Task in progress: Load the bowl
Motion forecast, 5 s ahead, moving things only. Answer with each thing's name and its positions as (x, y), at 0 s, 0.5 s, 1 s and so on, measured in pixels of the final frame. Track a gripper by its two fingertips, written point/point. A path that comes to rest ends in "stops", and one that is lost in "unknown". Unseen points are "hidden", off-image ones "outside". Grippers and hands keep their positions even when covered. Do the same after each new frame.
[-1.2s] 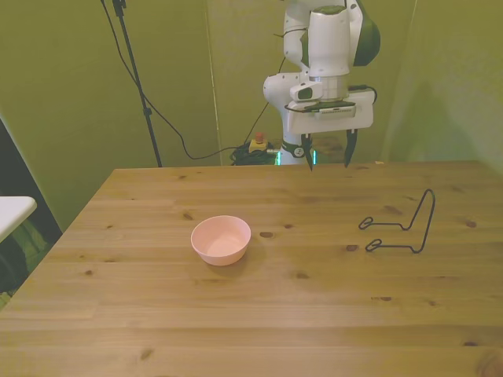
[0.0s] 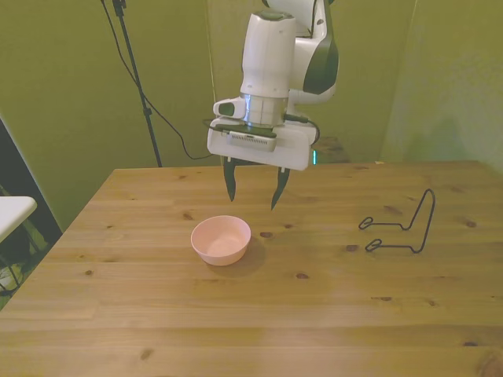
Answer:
pink plastic bowl: (221, 240) (221, 240) (221, 240) (221, 240) (219, 240) (221, 234) (260, 216) (298, 198) (356, 194) (397, 195) (399, 202)
gripper: (234, 196)/(270, 204) (228, 225)/(264, 236) (223, 238)/(257, 250) (225, 239)/(254, 250) (232, 242)/(248, 248) (237, 243)/(238, 243) (263, 211)/(263, 211) (318, 179)/(318, 179) (382, 176)/(382, 176) (411, 179)/(411, 179) (417, 182)/(417, 182)

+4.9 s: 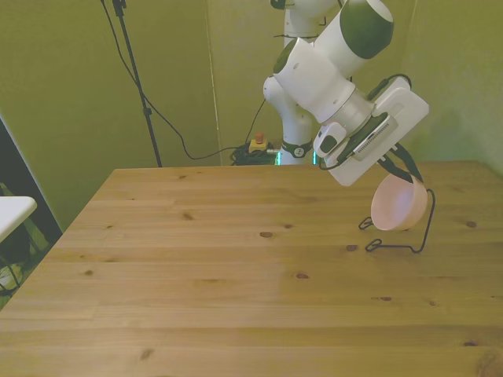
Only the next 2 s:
pink plastic bowl: (399, 202) (398, 203) (397, 205) (401, 216) (400, 220)
gripper: (416, 181)/(416, 181) (414, 183)/(414, 183) (411, 186)/(411, 186) (415, 195)/(415, 195) (416, 200)/(416, 200)

